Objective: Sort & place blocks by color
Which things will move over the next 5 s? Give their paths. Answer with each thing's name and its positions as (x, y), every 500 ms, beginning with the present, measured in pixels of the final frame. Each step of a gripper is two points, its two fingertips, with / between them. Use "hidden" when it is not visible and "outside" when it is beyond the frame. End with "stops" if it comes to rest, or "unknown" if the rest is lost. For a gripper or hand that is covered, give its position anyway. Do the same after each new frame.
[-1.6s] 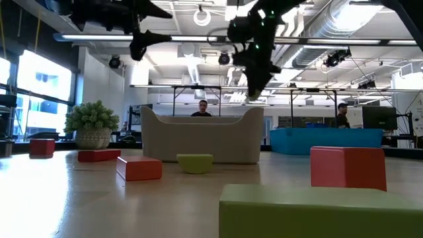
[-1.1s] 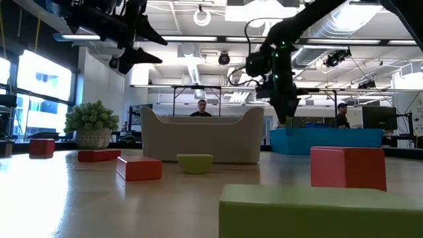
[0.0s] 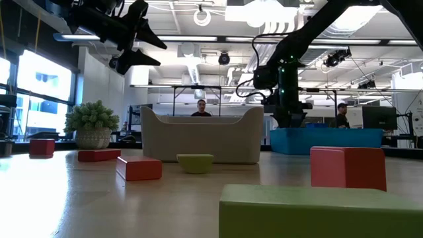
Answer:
robot's left gripper: (159, 62)/(165, 48) (156, 66)/(164, 53) (155, 67)/(163, 55) (154, 70)/(162, 58) (153, 71)/(161, 59) (153, 71)/(161, 59) (153, 71)/(161, 59) (153, 71)/(161, 59) (153, 71)/(161, 59) (153, 71)/(161, 59) (153, 72)/(163, 56)
robot's right gripper: (286, 138)/(294, 136) (253, 105)/(261, 108) (215, 80)/(219, 85) (203, 107)/(206, 109) (204, 132)/(207, 132) (205, 143)/(207, 142) (206, 144)/(208, 142) (209, 145)/(211, 144) (211, 145)/(213, 145) (212, 138)/(214, 138) (205, 107)/(207, 107)

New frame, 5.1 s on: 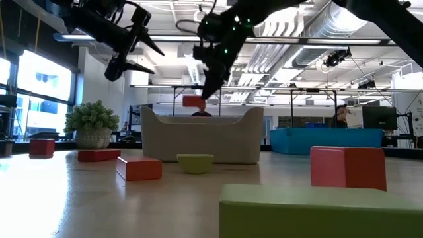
orange rectangular block: (194, 101) (184, 83) (174, 64) (164, 46) (163, 43) (146, 34) (89, 22) (3, 16) hidden hidden hidden
robot's left gripper: (154, 71)/(163, 55) (155, 68)/(164, 50) (158, 62)/(165, 42) (159, 56)/(164, 37) (161, 49)/(162, 39) (146, 40)/(147, 29) (99, 34)/(99, 20) outside outside outside outside
robot's right gripper: (203, 98)/(204, 98) (191, 60)/(192, 61) (183, 51)/(184, 51) (176, 43)/(178, 44) (175, 42)/(178, 42) (173, 33)/(177, 37) (182, 34)/(188, 39) (226, 31)/(228, 41) (257, 20)/(254, 31) (287, 0)/(279, 15) outside

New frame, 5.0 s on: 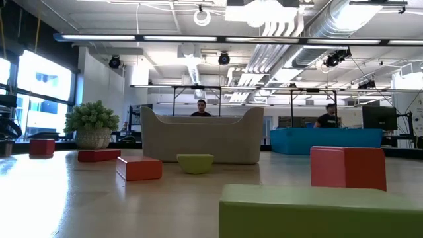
robot's left gripper: outside outside outside outside outside outside outside outside (8, 19)/outside (78, 43)/(80, 5) (127, 61)/(130, 37)
robot's right gripper: outside outside outside outside outside outside outside outside outside outside (360, 90)/(349, 96)

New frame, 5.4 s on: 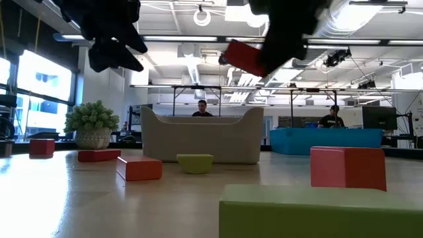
red rectangular block: (249, 59) (209, 45) (203, 87) (211, 104) hidden hidden hidden hidden hidden hidden hidden
robot's left gripper: (146, 70)/(150, 55) (152, 75)/(158, 67) (149, 83)/(156, 77) (134, 98)/(142, 93) (132, 100)/(140, 96) (139, 96)/(148, 90) (144, 92)/(154, 85) stops
robot's right gripper: (259, 68)/(261, 74) (207, 50)/(213, 57) (209, 93)/(214, 98) (218, 112)/(224, 116) (216, 110)/(224, 116) (217, 89)/(224, 95) (228, 97)/(235, 100) (234, 116)/(243, 119) (240, 122)/(249, 125) (235, 104)/(242, 106) (242, 127)/(249, 128)

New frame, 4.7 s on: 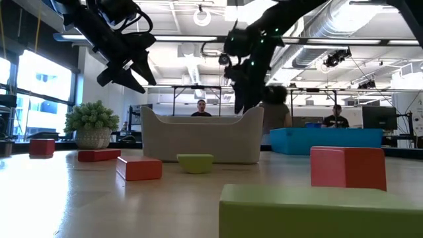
small green block: hidden hidden hidden hidden (262, 149) (264, 149) hidden hidden (285, 105) (307, 115) (306, 116)
robot's right gripper: (237, 114)/(244, 116) (241, 127)/(248, 128) (244, 141)/(251, 141) (246, 146)/(253, 146) (249, 149)/(255, 148) (259, 149)/(264, 148) (262, 148)/(264, 147) (257, 105)/(260, 106) (297, 96)/(300, 95) (301, 114)/(306, 114) (299, 115)/(306, 115)

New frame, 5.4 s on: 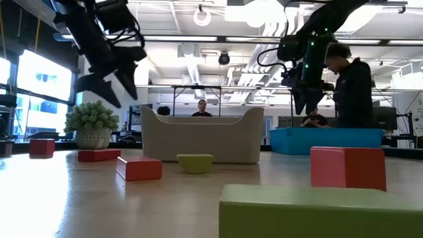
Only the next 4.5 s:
small red block: (42, 147) (42, 147) (42, 147) (42, 147) (42, 147) (42, 147) (42, 147) (44, 147) (78, 131) (154, 90)
robot's left gripper: (121, 106)/(136, 99) (62, 117)/(84, 116) (77, 115)/(99, 111) (58, 114)/(80, 114) (48, 120)/(70, 125) (37, 130)/(60, 138) (36, 142)/(58, 152) (42, 146)/(53, 153) (81, 135)/(88, 138) (170, 83)/(175, 79)
robot's right gripper: (298, 115)/(307, 115) (298, 115)/(307, 115) (296, 115)/(306, 115) (295, 114)/(306, 116) (294, 114)/(303, 115) (293, 114)/(302, 115) (293, 114)/(302, 115) (293, 114)/(302, 115) (289, 111)/(297, 115) (277, 103)/(287, 110)

